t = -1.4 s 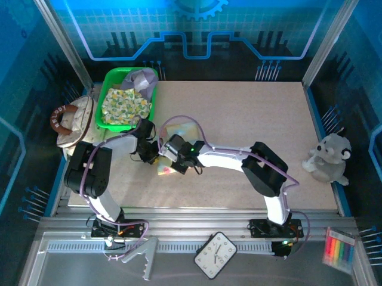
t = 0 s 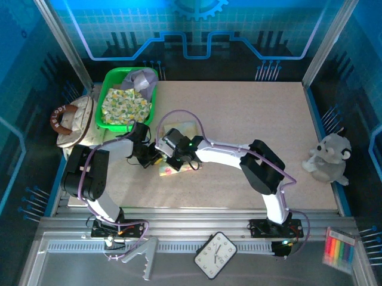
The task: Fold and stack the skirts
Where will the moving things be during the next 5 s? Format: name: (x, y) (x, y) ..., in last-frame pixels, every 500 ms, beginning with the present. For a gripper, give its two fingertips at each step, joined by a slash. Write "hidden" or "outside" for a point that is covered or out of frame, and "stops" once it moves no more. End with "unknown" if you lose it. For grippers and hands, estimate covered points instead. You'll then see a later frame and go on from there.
pastel tie-dye skirt: (180, 148) (179, 150) (179, 151) (182, 156) (188, 159) (188, 159) (182, 155) (180, 154) (182, 161) (180, 161) (177, 159)
robot's left gripper: (160, 161)/(160, 161) (154, 164)/(157, 161) (152, 157)/(155, 155) (170, 148)/(173, 146) (165, 138)/(174, 133) (149, 157)/(165, 145) (153, 147)/(169, 137) (168, 149)/(181, 141) (168, 149)/(183, 140) (155, 149)/(171, 141) (149, 169)/(161, 162)
robot's right gripper: (171, 160)/(171, 160) (168, 169)/(174, 160) (187, 127)/(187, 127) (196, 154)/(197, 154) (202, 141)/(211, 140) (200, 143)/(200, 143) (187, 134)/(187, 133) (180, 139)/(180, 139) (200, 154)/(201, 154) (182, 141)/(182, 141) (178, 144)/(179, 144)

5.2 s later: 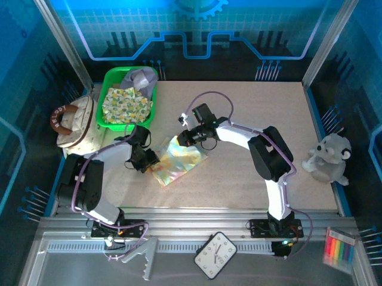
pastel tie-dye skirt: (177, 159) (177, 158) (178, 157) (178, 155) (176, 155) (179, 154) (189, 149) (192, 148) (195, 147) (196, 147) (210, 144)
robot's left gripper: (150, 169)/(156, 164) (153, 163)/(154, 163) (154, 162)/(155, 161) (155, 160)/(155, 160) (157, 150)/(159, 147) (158, 159)/(161, 156) (167, 147)/(177, 140) (178, 149)/(189, 135) (178, 156)/(190, 141) (143, 147)/(153, 130) (137, 149)/(147, 132)
robot's right gripper: (177, 143)/(178, 143) (177, 137)/(177, 137) (189, 129)/(193, 129) (180, 147)/(181, 147) (180, 147)/(180, 147) (182, 147)/(182, 148) (201, 142)/(201, 142) (204, 147)/(204, 147) (202, 148)/(209, 149) (182, 152)/(201, 148) (197, 153)/(215, 148)

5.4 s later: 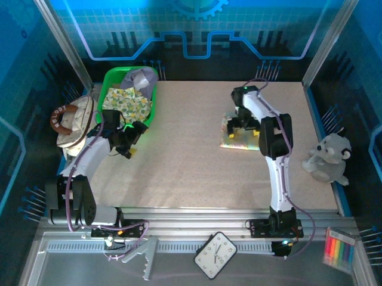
pastel tie-dye skirt: (247, 132) (266, 117) (275, 114) stops
lemon-print skirt: (125, 107) (125, 107) (125, 107) (126, 107) (126, 107) (127, 107) (128, 103) (142, 94) (175, 120) (198, 142) (207, 142)
robot's left gripper: (136, 150)/(146, 132) (131, 154)/(142, 136) (126, 151)/(138, 133) (116, 129)/(132, 114) (121, 110)/(133, 104) (129, 114)/(137, 112) (129, 104)/(129, 104) (139, 68)/(139, 68) (195, 90)/(195, 90) (229, 148)/(229, 148) (237, 130)/(249, 128)
robot's right gripper: (233, 137)/(253, 136) (253, 124)/(270, 119) (263, 120)/(279, 115) (261, 103)/(282, 99) (235, 100)/(259, 97) (245, 98)/(270, 99) (246, 97)/(269, 100) (245, 94)/(265, 100) (239, 96)/(256, 103) (244, 118)/(260, 128) (251, 132)/(266, 143)

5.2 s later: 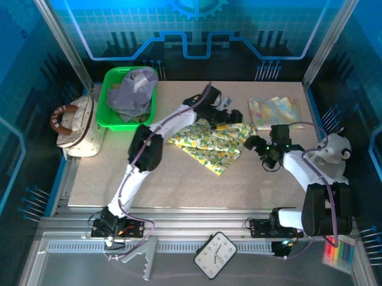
lemon-print skirt: (211, 142) (209, 140) (209, 139) (200, 143) (197, 145) stops
robot's left gripper: (226, 127)/(241, 123) (172, 128)/(188, 119) (164, 140)/(175, 134) (166, 139)/(166, 139) (168, 118)/(177, 112) (149, 148)/(167, 136) (148, 179)/(155, 171) (154, 180)/(160, 174) (156, 179)/(159, 176) (161, 167)/(162, 167) (161, 167)/(161, 167)
robot's right gripper: (247, 145)/(262, 158) (230, 154)/(244, 165) (229, 152)/(244, 162) (231, 147)/(235, 149) (229, 132)/(241, 136) (232, 149)/(246, 157) (232, 159)/(237, 164) (231, 157)/(236, 162) (231, 158)/(236, 163) (231, 160)/(236, 165) (230, 155)/(233, 159)

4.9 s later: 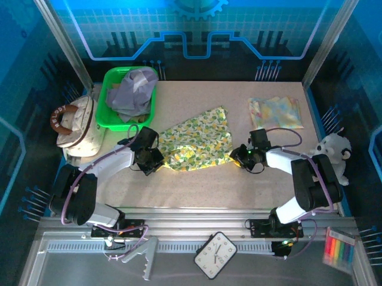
lemon-print skirt: (198, 143) (197, 142) (196, 137) (203, 122) (208, 104) (204, 68) (200, 81) (198, 118) (199, 141) (202, 135) (202, 135)
robot's left gripper: (161, 167)/(161, 167) (160, 167)/(161, 167) (156, 161)/(156, 161) (148, 97)/(148, 97) (152, 52)/(152, 51) (146, 26)/(146, 26) (139, 36)/(139, 36) (129, 77)/(129, 77) (161, 81)/(161, 81) (160, 87)/(175, 76) (182, 131)/(197, 119)
robot's right gripper: (231, 158)/(234, 161) (229, 155)/(232, 158) (232, 146)/(233, 146) (258, 100)/(259, 100) (257, 68)/(257, 68) (254, 41)/(254, 41) (260, 50)/(261, 50) (269, 93)/(269, 93) (244, 100)/(244, 100) (225, 94)/(241, 100) (215, 109)/(230, 118)

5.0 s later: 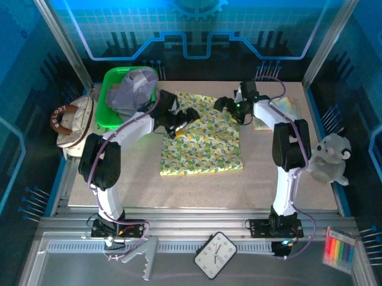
lemon-print skirt: (202, 135) (199, 133) (199, 133) (199, 132) (199, 132) (200, 130) stops
robot's left gripper: (183, 132)/(197, 120) (174, 152)/(188, 140) (168, 152)/(183, 139) (174, 167)/(186, 151) (176, 167)/(188, 151) (170, 162)/(183, 149) (162, 163)/(175, 149) (152, 170)/(161, 160) (156, 171)/(161, 166) (161, 161)/(161, 161) (158, 155)/(159, 155)
robot's right gripper: (215, 109)/(230, 118) (212, 105)/(225, 115) (220, 120)/(235, 130) (212, 149)/(228, 159) (212, 153)/(228, 164) (214, 151)/(229, 161) (214, 150)/(229, 160) (214, 149)/(229, 160) (221, 147)/(236, 159) (224, 156)/(239, 167) (226, 162)/(235, 170)

